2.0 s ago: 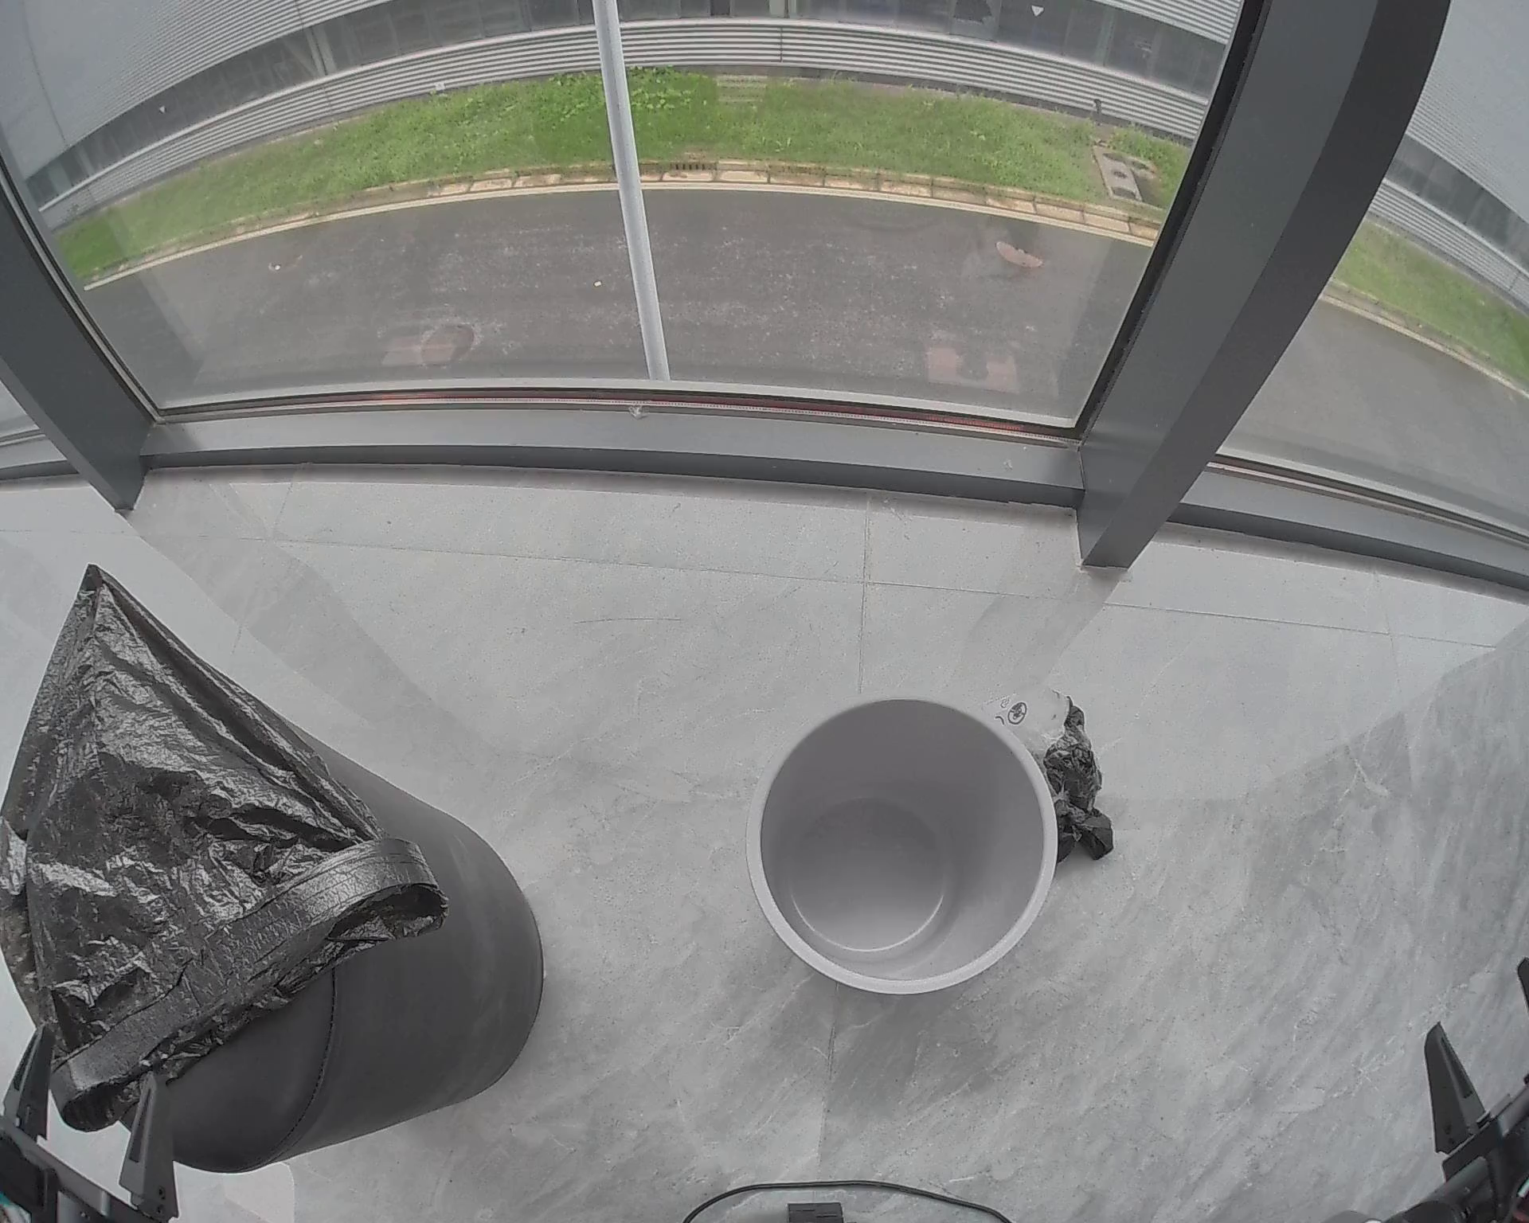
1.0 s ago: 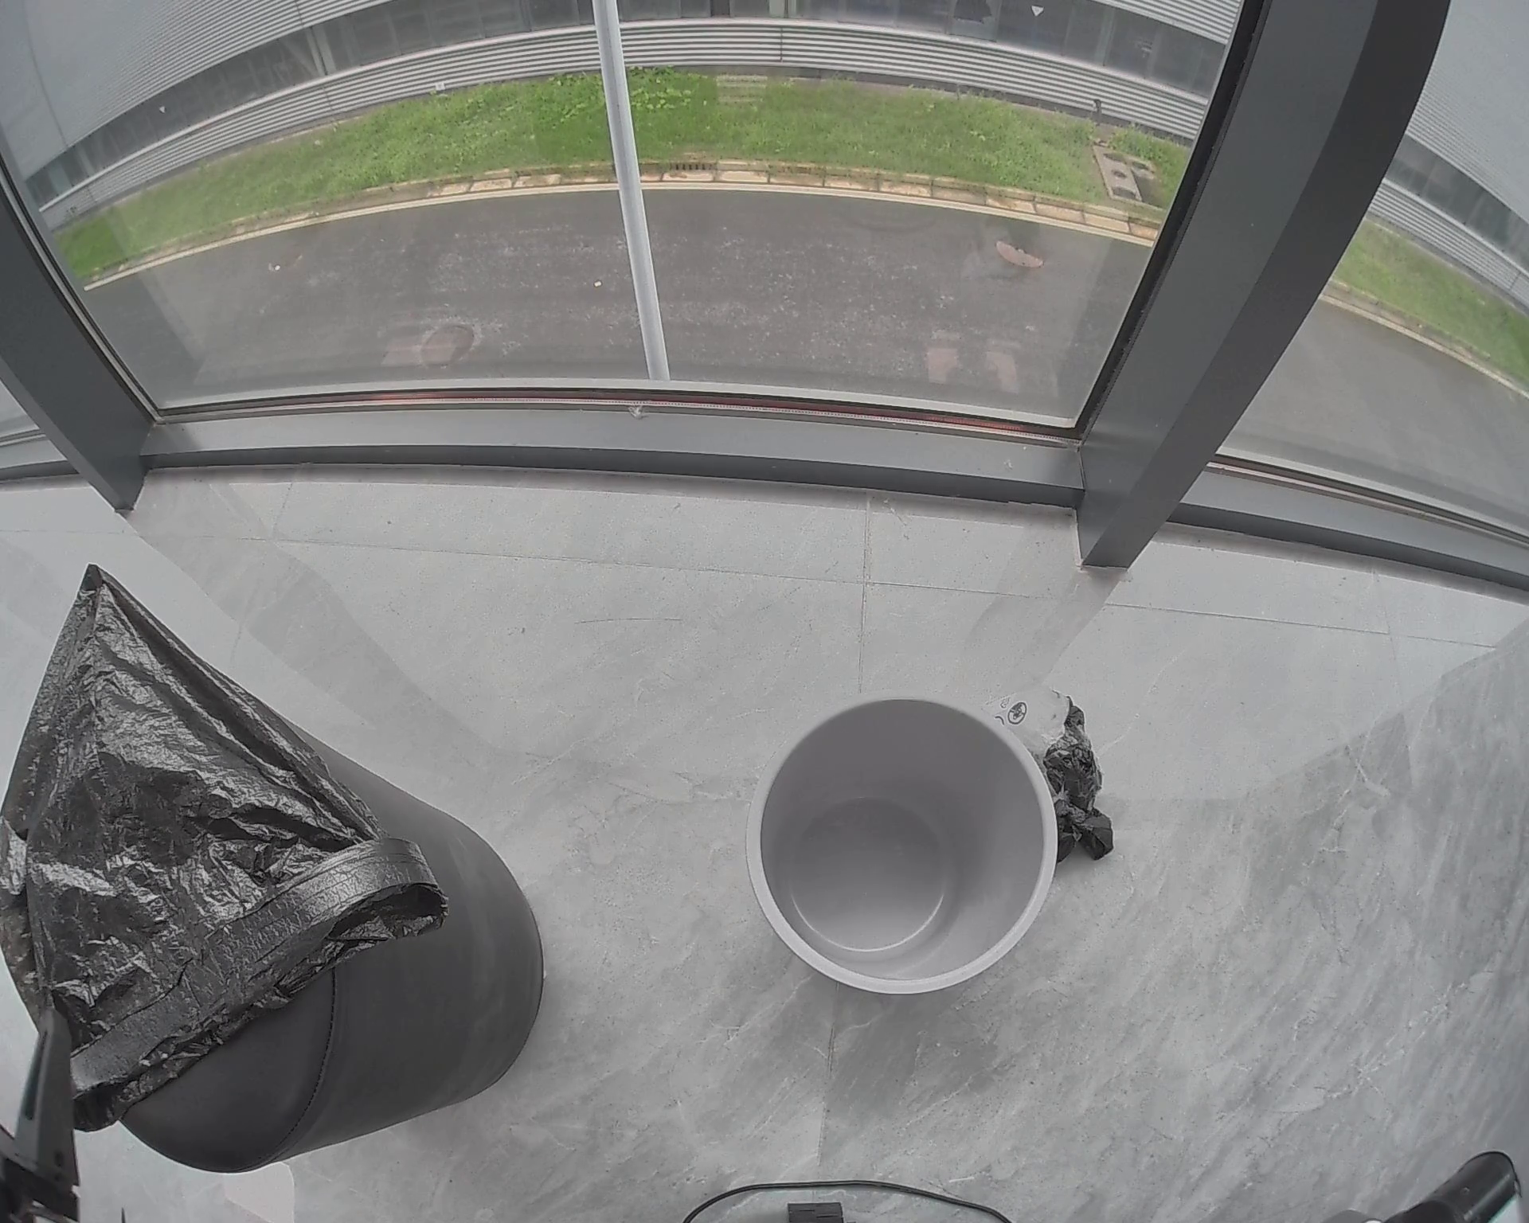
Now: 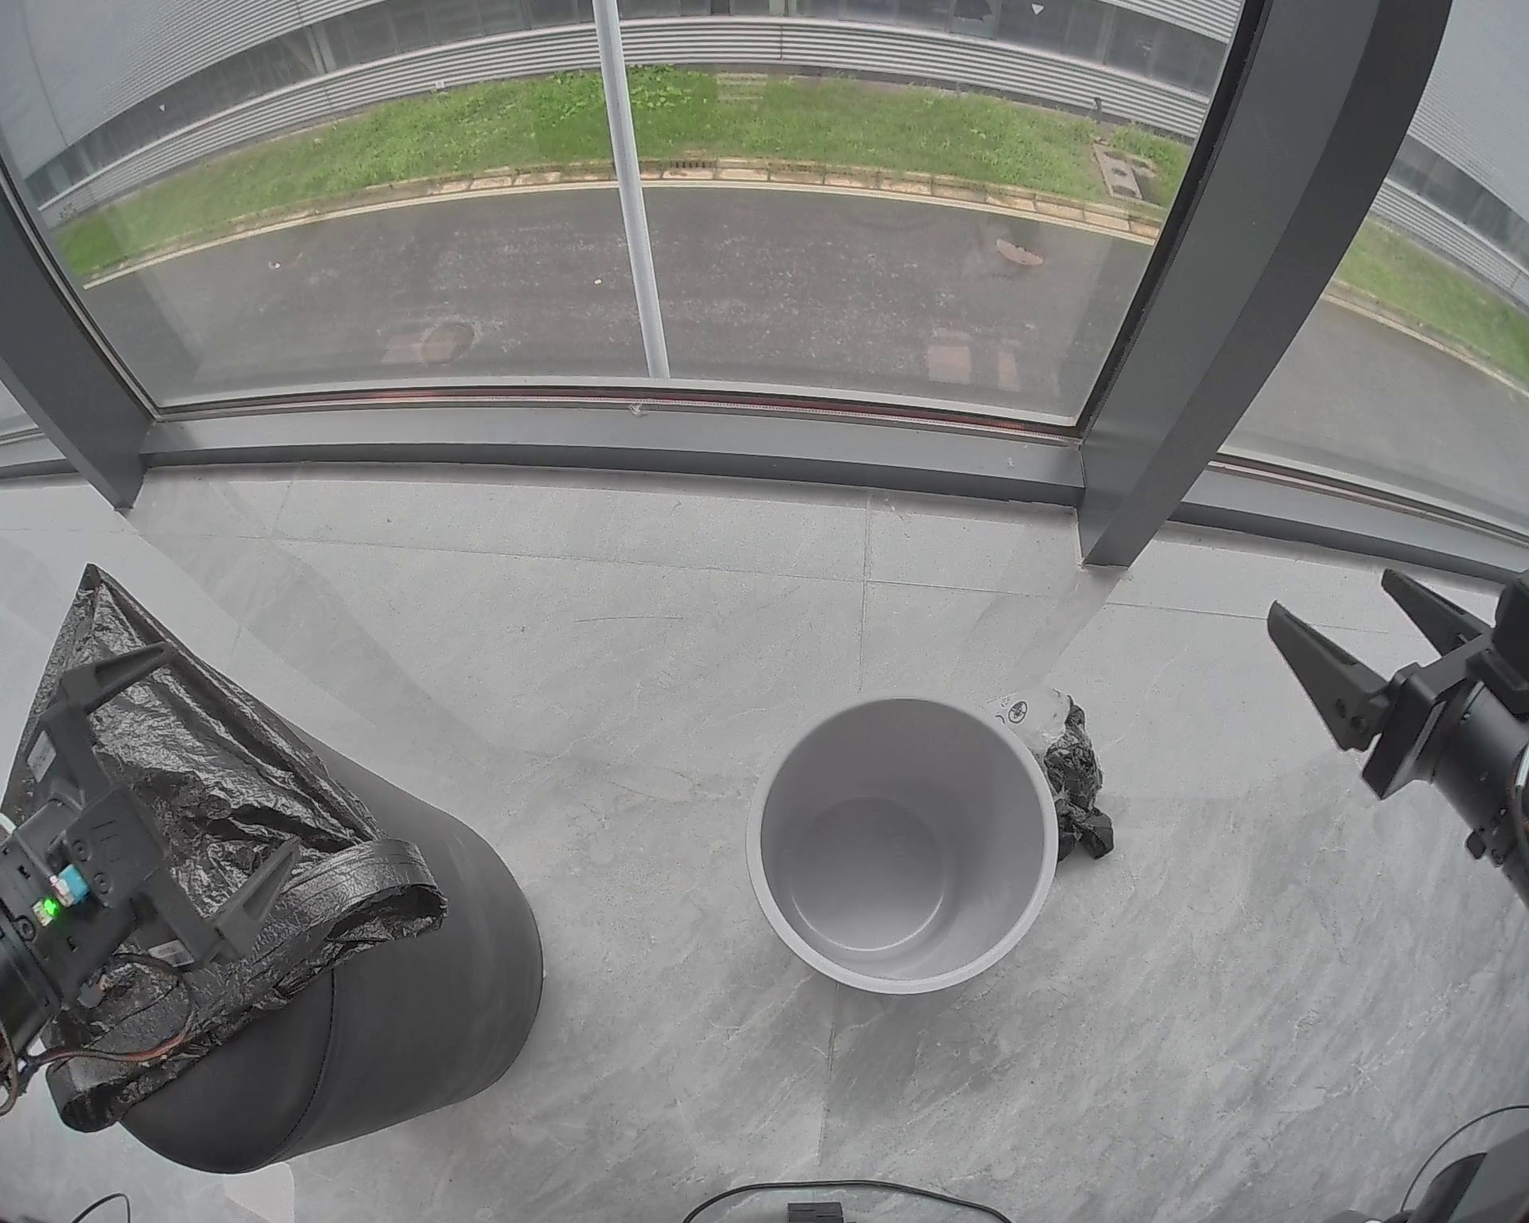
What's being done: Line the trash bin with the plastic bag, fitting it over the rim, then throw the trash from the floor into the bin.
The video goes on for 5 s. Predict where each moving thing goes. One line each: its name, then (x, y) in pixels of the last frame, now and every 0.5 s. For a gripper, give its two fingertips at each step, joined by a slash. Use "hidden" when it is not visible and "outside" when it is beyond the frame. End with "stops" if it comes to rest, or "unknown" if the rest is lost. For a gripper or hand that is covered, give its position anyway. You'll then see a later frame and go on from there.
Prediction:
black plastic bag: (186, 860) (186, 859) (184, 858) (184, 858) (184, 858) (184, 856) (184, 854) (184, 853) (183, 827) (182, 802) (181, 776)
robot's left gripper: (204, 650)/(313, 833) (263, 719)/(359, 892) (280, 735)/(387, 911) (306, 772)/(406, 946) (305, 763)/(399, 929) (303, 713)/(405, 874) (317, 711)/(417, 865) (305, 716)/(401, 858) (342, 787)/(347, 794) (289, 637)/(296, 642) (233, 464)/(239, 463)
robot's right gripper: (1282, 626)/(1389, 595) (1219, 711)/(1334, 666) (1211, 730)/(1326, 686) (1210, 743)/(1324, 697) (1214, 745)/(1328, 699) (1224, 755)/(1337, 709) (1241, 759)/(1351, 712) (1253, 766)/(1361, 719) (1268, 760)/(1374, 713) (1306, 648)/(1412, 632) (1177, 593)/(1304, 579)

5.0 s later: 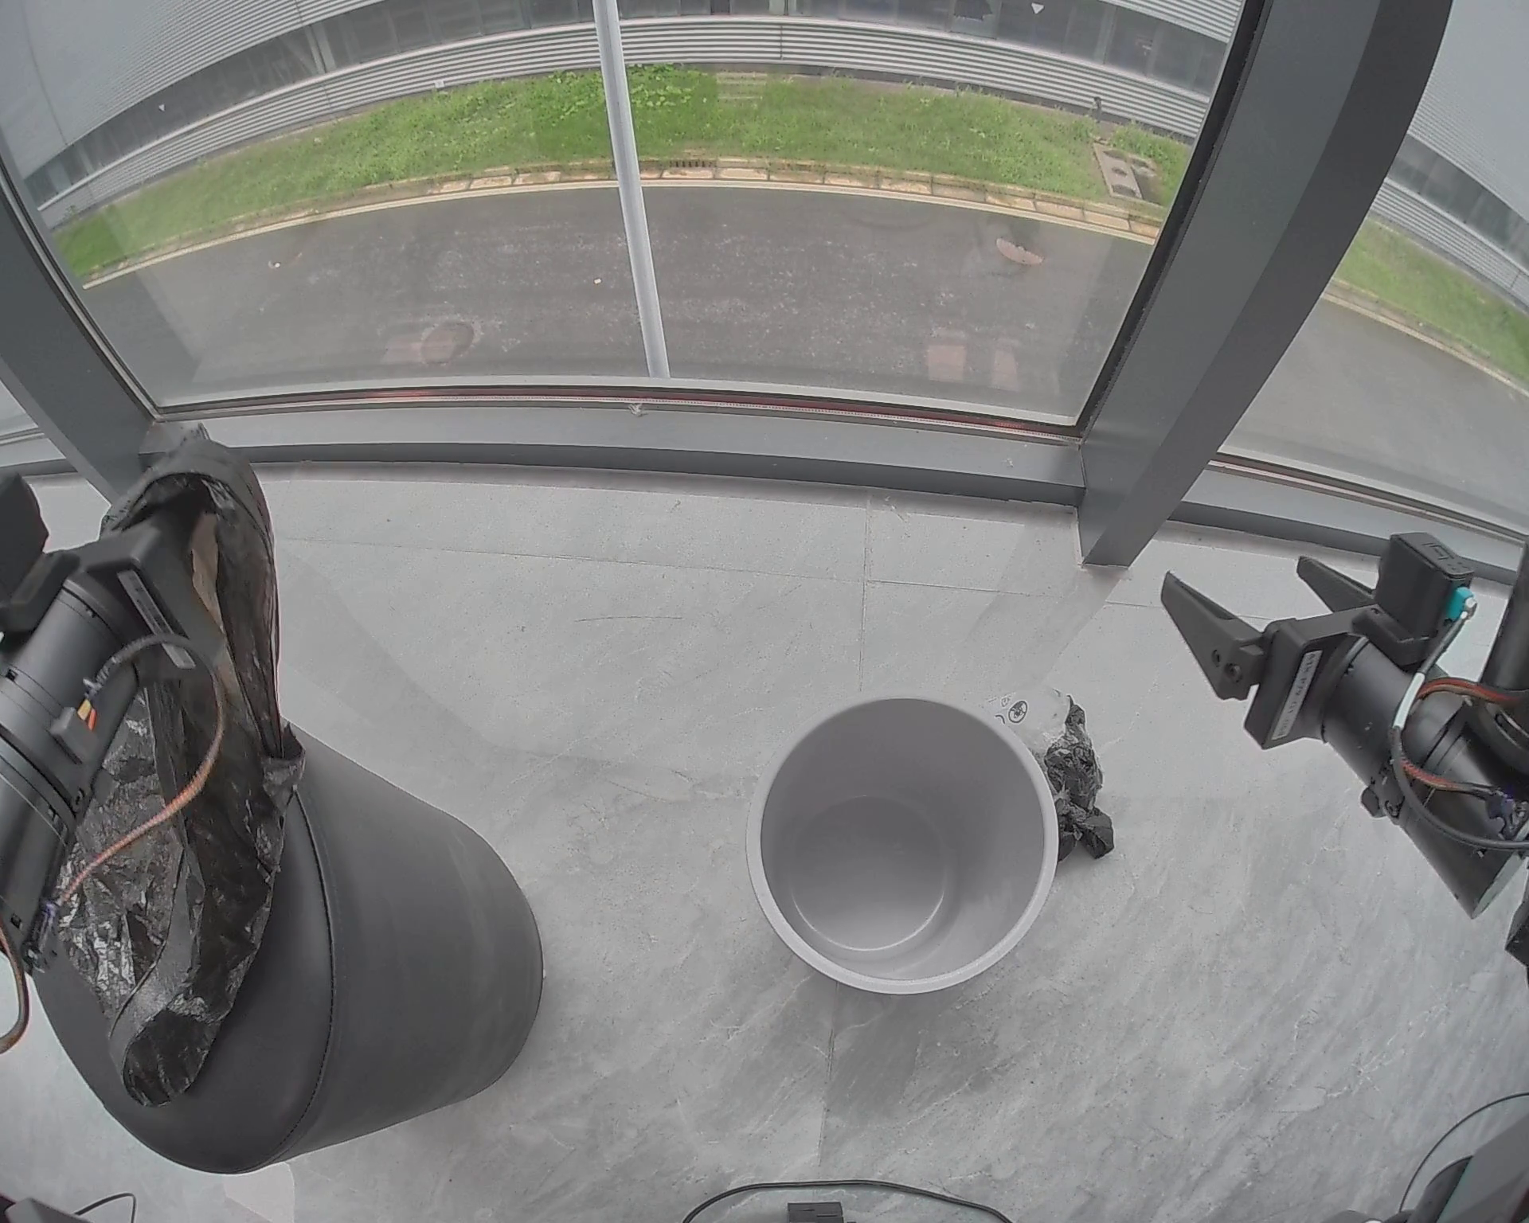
black plastic bag: (181, 776) (223, 733) (264, 689) (366, 610) (549, 532) (612, 492) (603, 471) (588, 458) (582, 451) (592, 484) (643, 585)
robot's left gripper: (233, 464)/(239, 463) (275, 434)/(280, 430) (386, 407)/(388, 400) (481, 276)/(482, 266) (607, 244)/(609, 234) (692, 212)/(695, 202) (700, 158)/(702, 146) (687, 134)/(689, 121) (687, 138)/(688, 125) (682, 159)/(683, 145) (667, 305)/(668, 293)
robot's right gripper: (1177, 593)/(1304, 579) (1060, 670)/(1201, 632) (946, 711)/(1104, 652) (875, 785)/(1042, 706) (804, 834)/(978, 748) (752, 868)/(924, 787) (698, 819)/(866, 768) (679, 792)/(842, 749) (675, 788)/(792, 755) (756, 793)/(763, 791) (850, 821)/(857, 818)

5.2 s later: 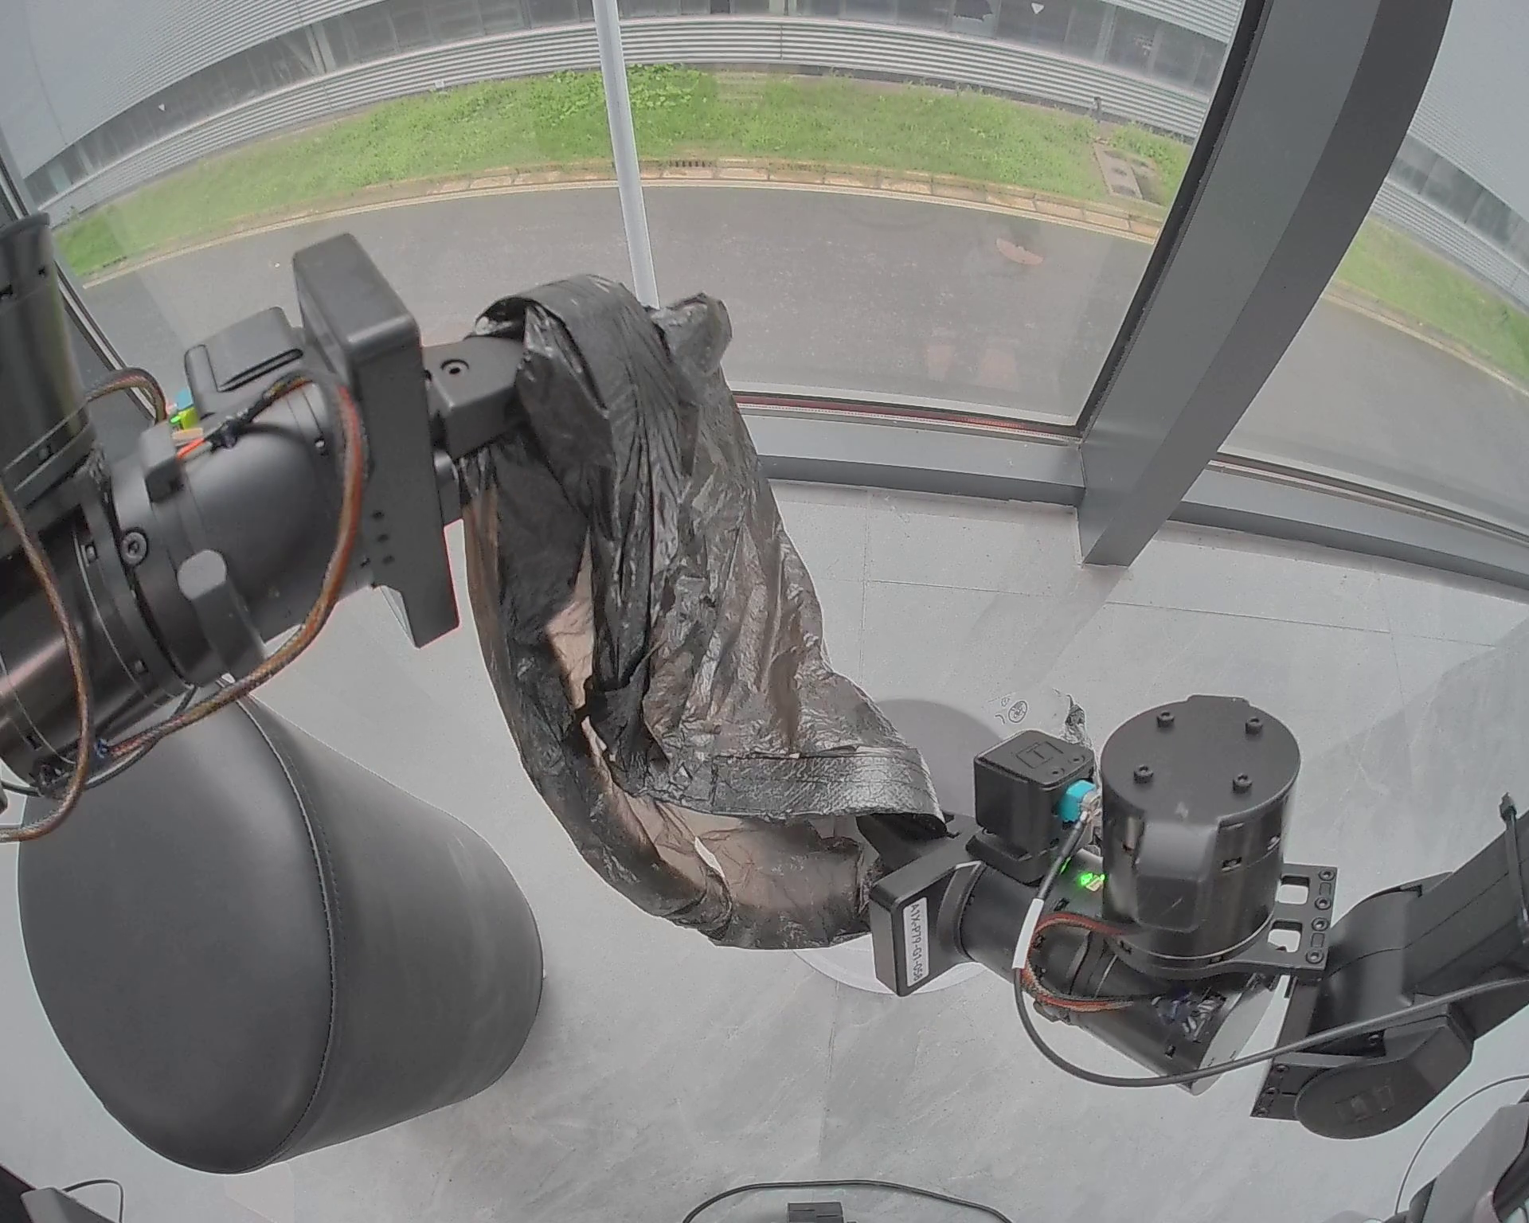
black plastic bag: (674, 640) (743, 741) (848, 836) (898, 897) (929, 932) (928, 929) (902, 907) (884, 896) stops
robot's left gripper: (688, 371)/(690, 361) (720, 482)/(723, 473) (771, 660)/(774, 653) (852, 768)/(856, 762) (898, 839)/(903, 834) (891, 831)/(896, 826) (870, 826)/(875, 821) (851, 820)/(855, 817) (844, 799)/(848, 796) (824, 791)/(827, 787) (824, 812)/(828, 809)
robot's right gripper: (872, 815)/(879, 811) (969, 881)/(975, 878) (1037, 847)/(1043, 845) (1036, 861)/(1041, 858) (1054, 902)/(1059, 899) (1035, 893)/(1040, 892) (1000, 890)/(1005, 889) (970, 867)/(975, 866) (962, 832)/(967, 832) (969, 840)/(974, 839) (976, 867)/(980, 866)

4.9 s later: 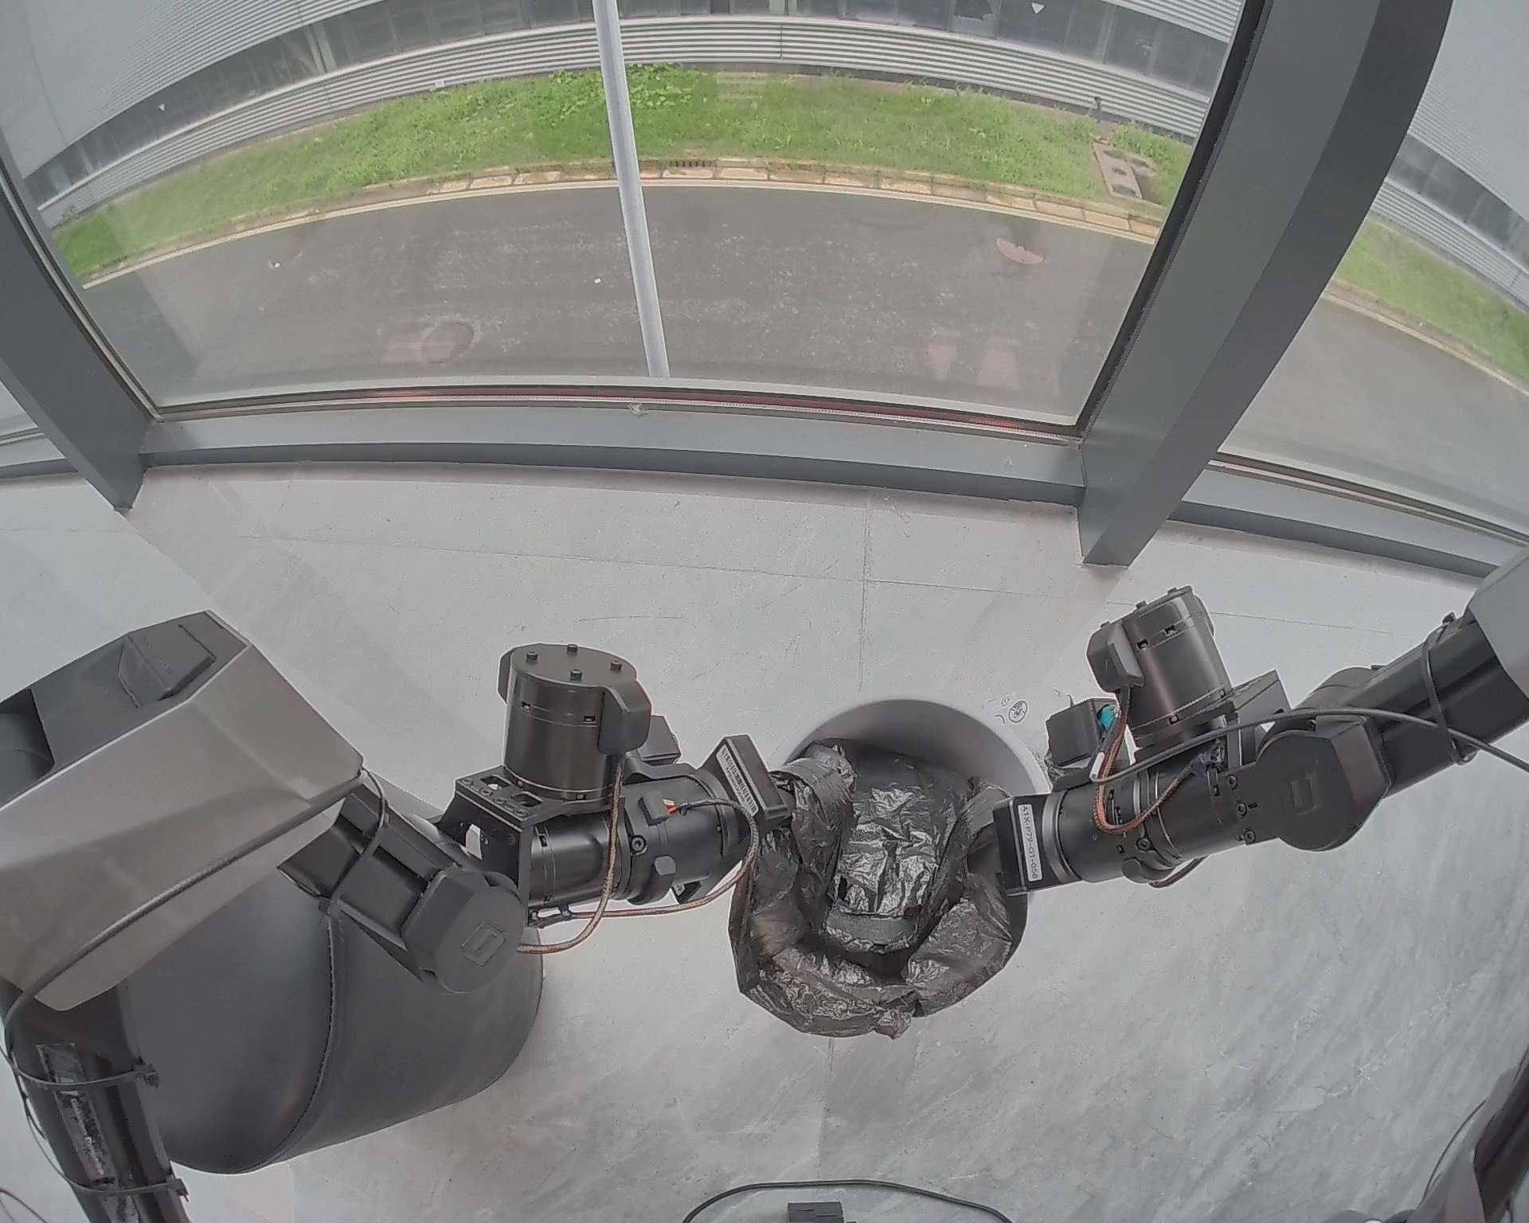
black plastic bag: (874, 891) (883, 890) (891, 889) (899, 886) (902, 874) stops
robot's left gripper: (823, 811)/(827, 808) (824, 808)/(828, 804) (802, 783)/(806, 780) (788, 772)/(791, 769) (789, 770)/(792, 767) (790, 766)/(793, 763) stops
robot's right gripper: (977, 867)/(982, 867) (1002, 916)/(1006, 915) (1036, 935)/(1040, 934) (1055, 933)/(1059, 932) (1060, 911)/(1064, 911) (1065, 905)/(1069, 905) (1069, 895)/(1073, 895) (1022, 899)/(1118, 895) (1011, 864)/(1110, 860) (897, 789)/(1014, 768) (838, 850)/(958, 805)

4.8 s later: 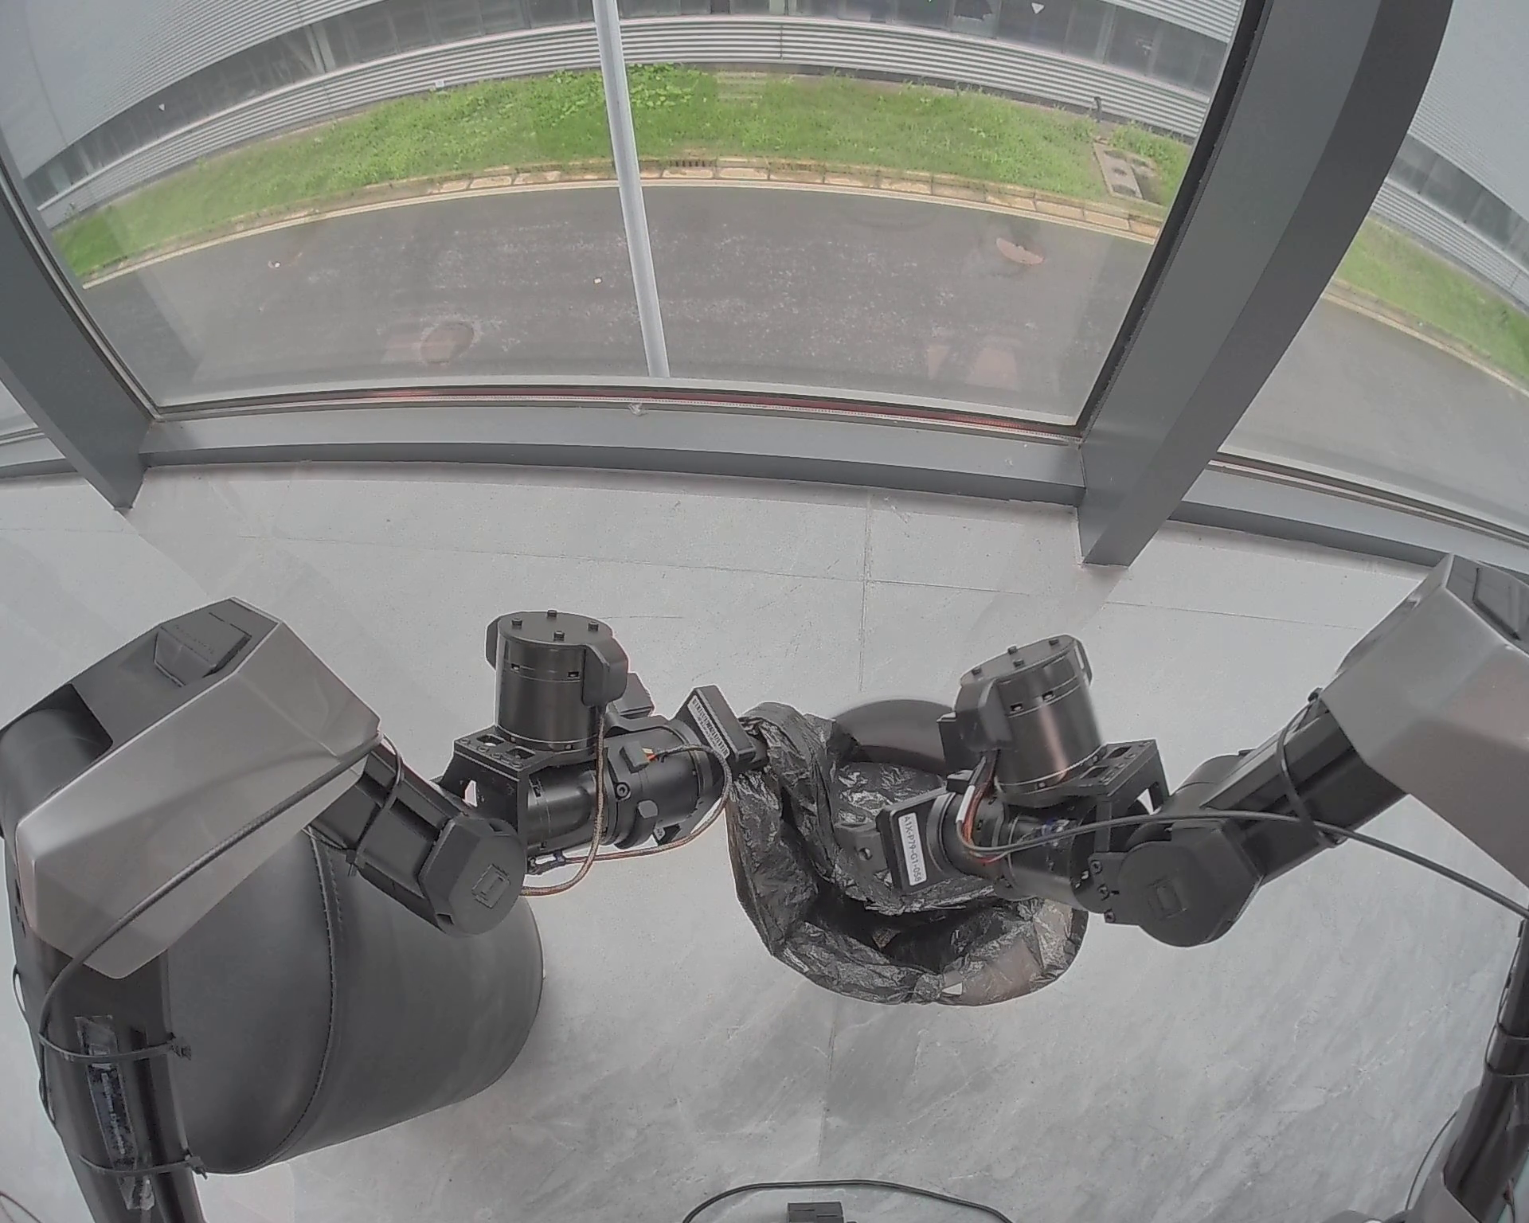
black plastic bag: (894, 869) (894, 869) (891, 869) (891, 869) (892, 866) (896, 856) (899, 847) (905, 842) (906, 838) (901, 835) (897, 826)
robot's right gripper: (850, 830)/(970, 791) (850, 859)/(967, 808) (835, 892)/(951, 836) (837, 893)/(950, 840) (889, 872)/(917, 859) (912, 853)/(917, 851) (949, 788)/(954, 786) (982, 739)/(987, 738) (1010, 701)/(1015, 700) (1008, 686)/(1013, 685) (993, 666)/(998, 665)

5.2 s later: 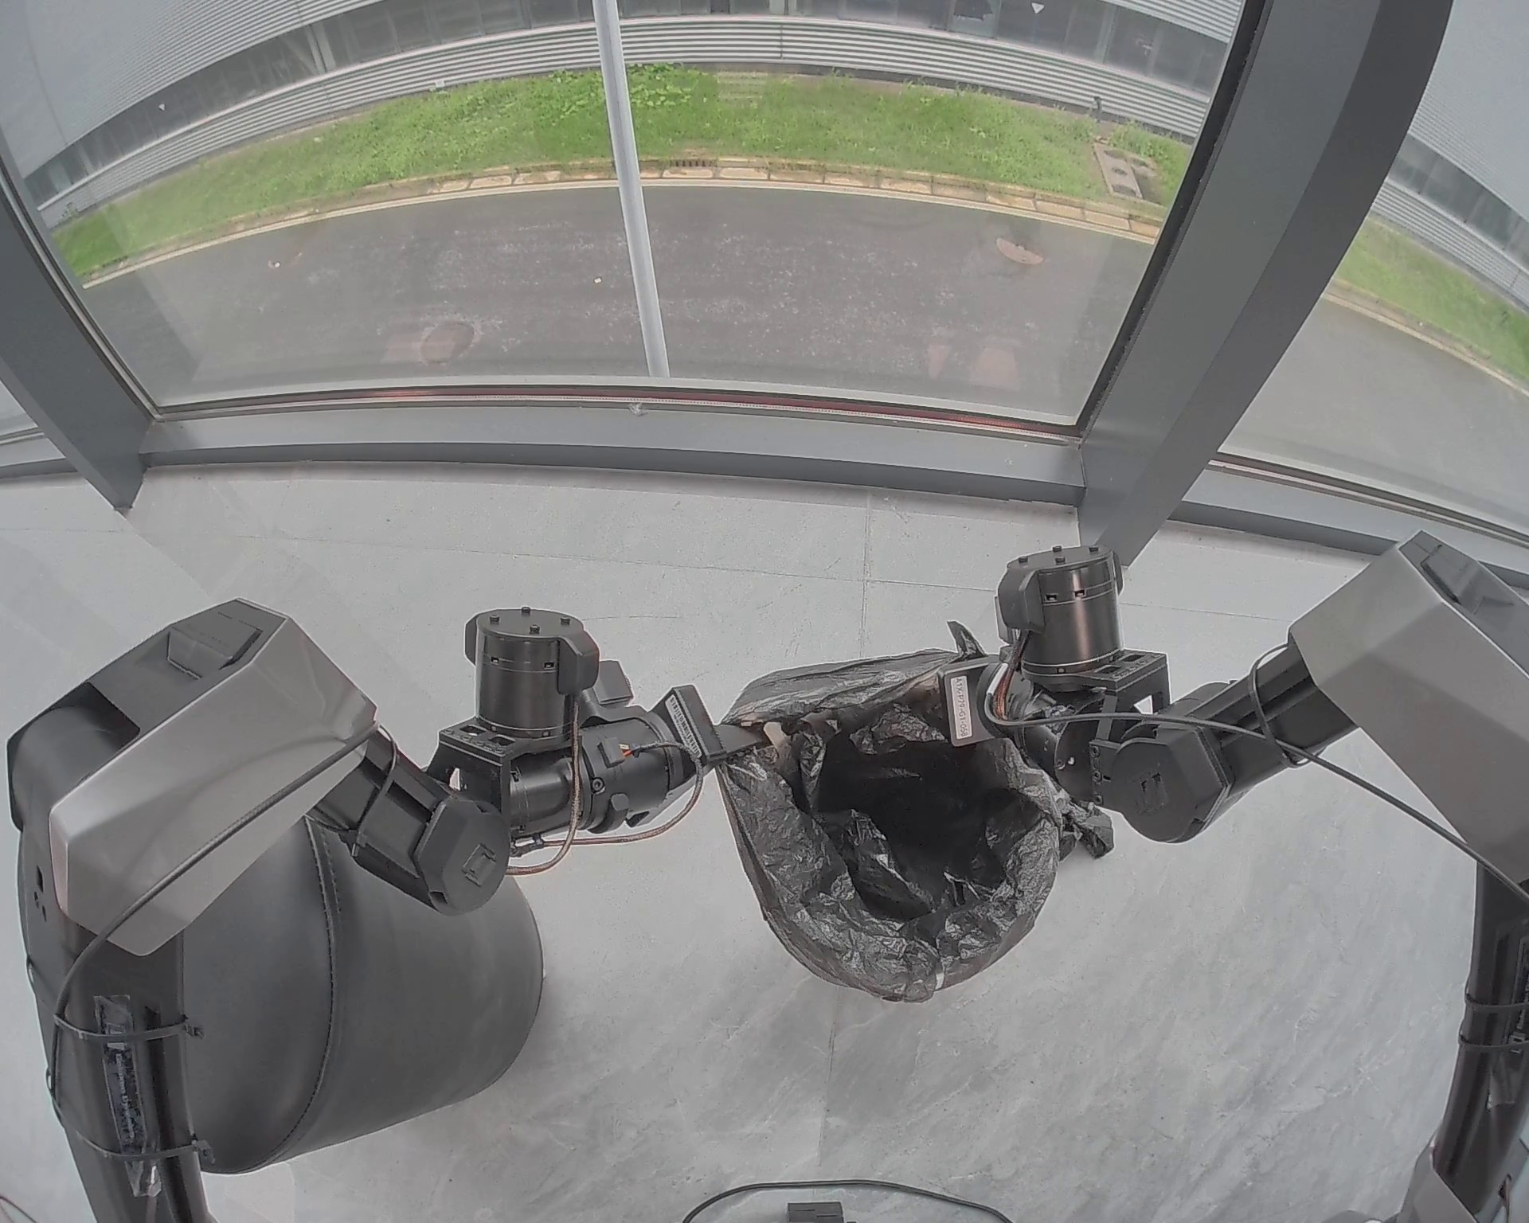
robot's left gripper: (759, 746)/(763, 743) (760, 762)/(763, 759) (762, 775)/(765, 773) (763, 778)/(766, 775) (763, 778)/(766, 776) (764, 781)/(767, 778) (761, 778)/(764, 775) (728, 798)/(796, 744) (715, 802)/(791, 741) (684, 802)/(759, 745) (685, 827)/(762, 778)
robot's right gripper: (986, 668)/(991, 667) (980, 671)/(985, 670) (976, 651)/(981, 650) (976, 661)/(981, 660) (947, 674)/(1023, 662) (914, 639)/(1030, 627) (871, 650)/(990, 634) (869, 652)/(988, 636) (869, 652)/(988, 637) (854, 668)/(973, 651) (855, 667)/(974, 651)

